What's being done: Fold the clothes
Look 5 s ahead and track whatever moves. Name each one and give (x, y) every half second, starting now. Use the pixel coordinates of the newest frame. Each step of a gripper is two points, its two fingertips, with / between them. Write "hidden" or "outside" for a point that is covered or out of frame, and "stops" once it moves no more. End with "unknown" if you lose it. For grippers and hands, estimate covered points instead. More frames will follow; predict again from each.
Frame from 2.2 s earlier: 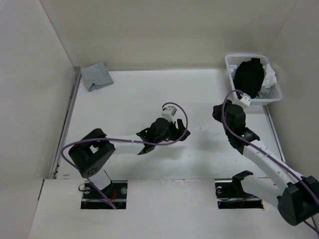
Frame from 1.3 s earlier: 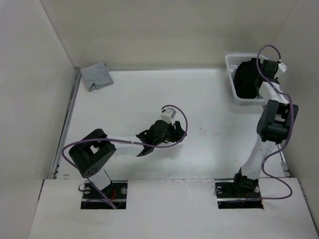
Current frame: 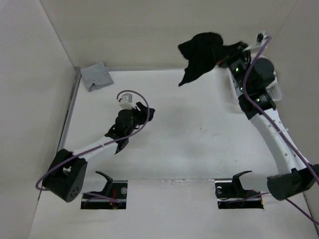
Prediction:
black tank top: (203, 55) (188, 79) (172, 103) (164, 118) (171, 116) (177, 115) (179, 111) (165, 75) (162, 100) (158, 110) (156, 111)
robot's left gripper: (147, 112)/(154, 109) (134, 119)/(140, 116) (135, 127)/(142, 124) (134, 121)/(140, 118) (137, 118)/(141, 115) (140, 112)/(140, 112) (116, 71)/(117, 70) (119, 60)/(120, 60) (111, 70)/(112, 70) (124, 124)/(130, 120) (105, 125)/(109, 118)
robot's right gripper: (211, 44)/(212, 44) (189, 117)/(190, 118) (170, 147)/(179, 146) (167, 143)/(175, 142) (172, 144)/(172, 144) (185, 125)/(185, 125) (219, 87)/(219, 87) (199, 52)/(199, 52) (199, 66)/(199, 66) (198, 112)/(198, 112) (145, 118)/(150, 117)

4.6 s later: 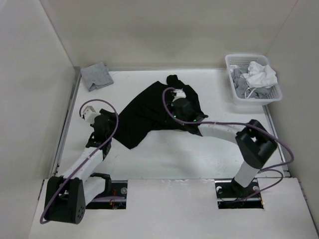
black tank top: (157, 111) (156, 112) (156, 112) (156, 112) (156, 112) (156, 112) (157, 114) (159, 117) (159, 116) stops
robot's left gripper: (110, 119)/(115, 113) (107, 131)/(110, 124) (111, 130)/(111, 129) (110, 130)/(110, 128) (112, 130)/(112, 129) (114, 128)/(114, 127) (114, 128)/(114, 127) (109, 128)/(109, 126) (104, 135)/(107, 130) (107, 138)/(110, 132) (111, 133)/(112, 131)
robot's right gripper: (160, 116)/(164, 115) (137, 104)/(145, 103) (138, 107)/(144, 107) (137, 105)/(142, 106) (140, 106)/(145, 107) (146, 110)/(146, 110) (159, 113)/(159, 113) (178, 151)/(183, 150) (187, 122)/(188, 122) (195, 103)/(199, 105) (179, 138)/(185, 139)

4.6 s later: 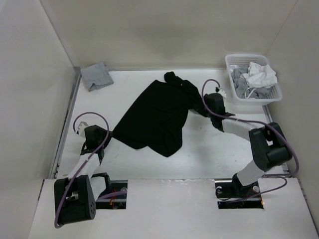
black tank top: (159, 114) (159, 114) (159, 114) (160, 115) (166, 122) (169, 128) (167, 130) (169, 125) (172, 119) (172, 120) (171, 124)
robot's left gripper: (107, 138)/(110, 132) (111, 133)/(113, 131) (112, 131)/(113, 130) (113, 129)/(114, 128) (114, 118)/(114, 118) (105, 128)/(107, 125) (129, 126)/(133, 122) (129, 120)/(135, 116) (141, 103)/(147, 99) (151, 99)/(152, 99) (147, 108)/(148, 108)
robot's right gripper: (194, 106)/(197, 108) (178, 139)/(184, 140) (169, 146)/(173, 146) (170, 149)/(171, 149) (187, 153)/(187, 153) (195, 172)/(203, 172) (203, 131)/(207, 133) (191, 99)/(193, 100) (194, 100)/(200, 104) (185, 95)/(190, 98) (187, 104)/(192, 106)

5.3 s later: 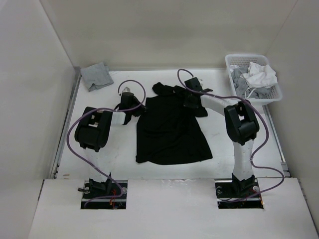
black tank top: (171, 126) (169, 119) (166, 118) (168, 115) (169, 112) (169, 110) (168, 110) (168, 110) stops
robot's left gripper: (147, 108)/(148, 108) (136, 90)/(137, 90) (117, 85)/(117, 85) (139, 81)/(142, 79) (133, 116)/(134, 115) (129, 133)/(134, 131) (131, 133)/(134, 132) (131, 130)/(132, 129) (123, 126)/(123, 126) stops
robot's right gripper: (188, 106)/(188, 106) (194, 87)/(194, 87) (199, 94)/(199, 94) (188, 86)/(191, 87) (190, 104)/(190, 104) (190, 124)/(191, 124) (191, 126)/(191, 126) (200, 125)/(205, 127) (202, 134)/(207, 135) (198, 136)/(202, 138) (198, 136)/(201, 138)

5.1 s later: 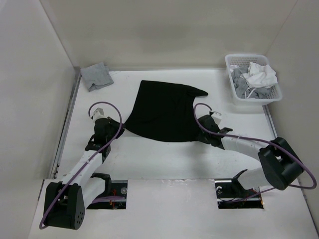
black tank top: (165, 111) (170, 111) (175, 111) (172, 108) (164, 103) (161, 75) (159, 68) (159, 116) (159, 117) (160, 101) (160, 100)
robot's left gripper: (124, 125)/(124, 124) (124, 124)/(125, 124) (124, 99)/(124, 99) (74, 50)/(74, 50) (104, 33)/(105, 32) (101, 30)/(102, 29) (105, 82)/(106, 82) (113, 133)/(113, 133) (117, 111)/(118, 110) (122, 79)/(126, 75) (119, 118)/(123, 114)
robot's right gripper: (197, 136)/(201, 138) (200, 137)/(200, 137) (211, 109)/(211, 109) (275, 53)/(275, 53) (218, 26)/(218, 26) (219, 13)/(219, 13) (204, 91)/(204, 91) (197, 149)/(197, 149) (201, 116)/(201, 116) (192, 72)/(198, 75) (191, 112)/(191, 112)

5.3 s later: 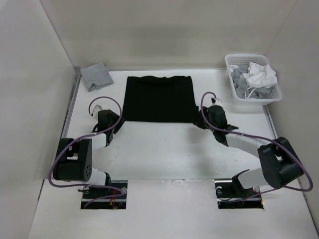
black tank top: (160, 100) (160, 100) (160, 100) (160, 100) (160, 101) (159, 112) (160, 134) (160, 133) (160, 123) (160, 131) (161, 132)
robot's left gripper: (120, 123)/(124, 118) (122, 120)/(124, 116) (121, 120)/(122, 119) (121, 120)/(121, 119) (121, 119)/(121, 119) (109, 93)/(109, 93) (105, 94)/(106, 94) (120, 104)/(120, 104) (115, 105)/(115, 104) (114, 126)/(115, 125) (111, 132)/(112, 129)
robot's right gripper: (192, 118)/(194, 119) (196, 116)/(199, 118) (197, 117)/(200, 119) (196, 120)/(198, 122) (197, 120)/(197, 120) (210, 102)/(210, 102) (213, 98)/(213, 98) (196, 98)/(196, 98) (204, 108)/(204, 108) (207, 130)/(207, 130) (203, 135)/(208, 139)

